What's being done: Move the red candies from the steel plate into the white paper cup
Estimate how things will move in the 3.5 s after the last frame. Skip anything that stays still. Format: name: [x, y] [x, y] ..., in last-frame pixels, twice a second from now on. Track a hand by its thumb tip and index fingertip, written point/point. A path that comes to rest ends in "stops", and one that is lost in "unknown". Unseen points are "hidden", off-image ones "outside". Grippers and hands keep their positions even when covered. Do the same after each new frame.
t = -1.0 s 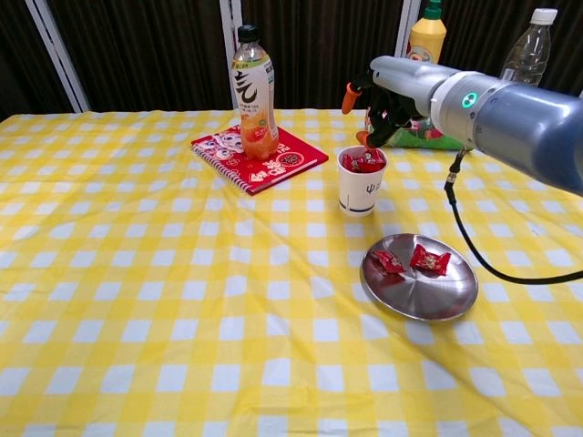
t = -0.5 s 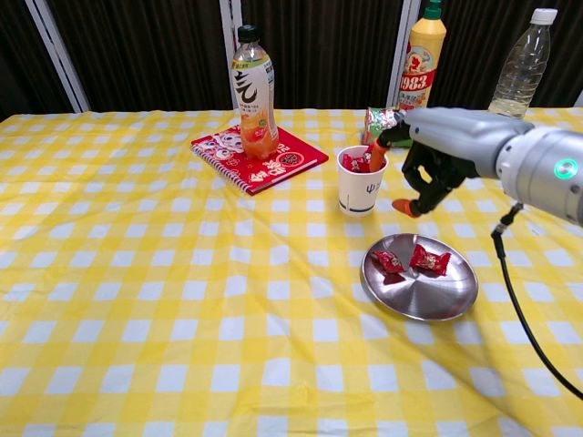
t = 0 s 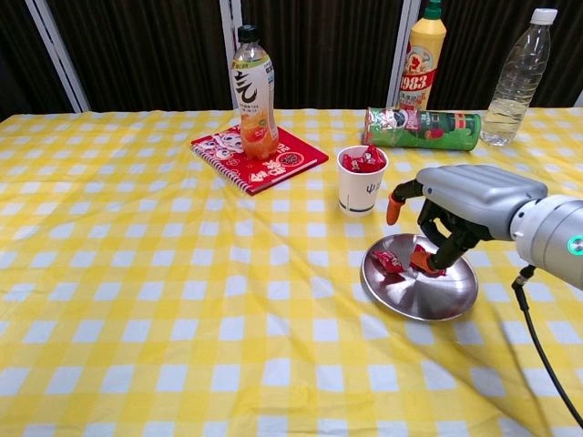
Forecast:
red wrapped candy: [430, 260] [430, 260] [436, 266] [428, 248] [404, 190] [379, 148] [366, 155] [361, 159]
robot hand: [412, 258]/[391, 224] [423, 268]/[407, 241] [431, 275]/[425, 257] [422, 258]/[420, 240] [397, 199]/[398, 180] [375, 156]/[374, 137] [361, 162]/[358, 143] [358, 143]/[349, 112]

